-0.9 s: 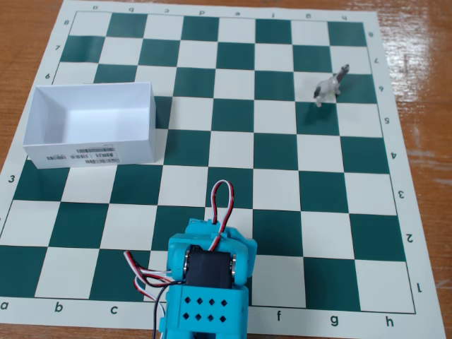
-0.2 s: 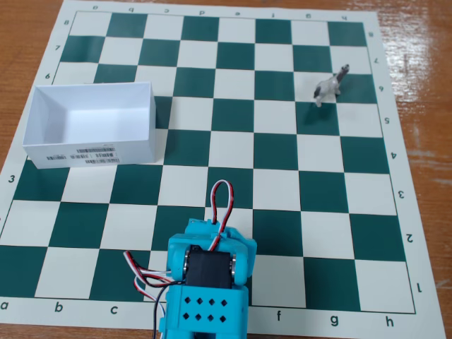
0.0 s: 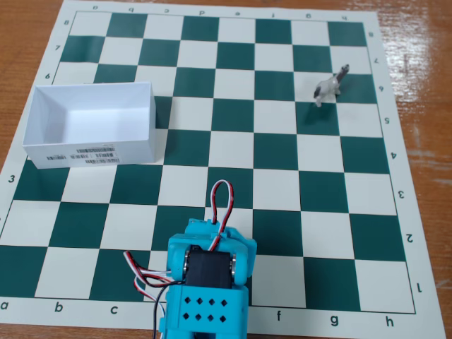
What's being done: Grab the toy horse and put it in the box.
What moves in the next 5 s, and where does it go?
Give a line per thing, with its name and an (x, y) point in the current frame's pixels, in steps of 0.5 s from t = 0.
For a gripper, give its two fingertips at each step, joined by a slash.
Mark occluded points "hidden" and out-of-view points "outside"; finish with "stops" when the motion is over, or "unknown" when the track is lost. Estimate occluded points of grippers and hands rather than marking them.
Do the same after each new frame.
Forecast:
gripper: outside outside outside outside outside (224, 279)/(224, 279) (255, 185)/(255, 185) (279, 158)/(279, 158) (291, 140)/(295, 134) (293, 164)/(300, 155) (298, 156)/(308, 142)

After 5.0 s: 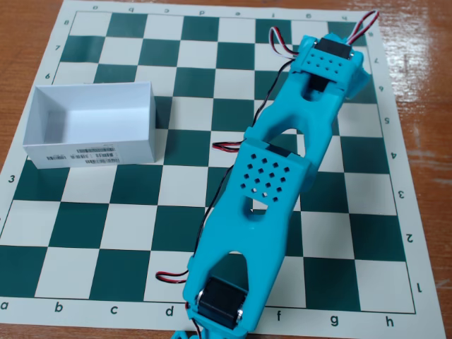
gray and white toy horse: hidden hidden hidden (332, 75) (274, 40) hidden hidden hidden hidden (129, 132) (129, 132)
gripper: (298, 156)/(308, 142) (293, 161)/(303, 148) (293, 164)/(302, 151) (292, 163)/(294, 161) (250, 134)/(251, 131) (184, 174)/(185, 171) (143, 194)/(142, 191) (140, 205)/(139, 199) (145, 205)/(143, 189) (170, 193)/(170, 191) (202, 284)/(202, 284)

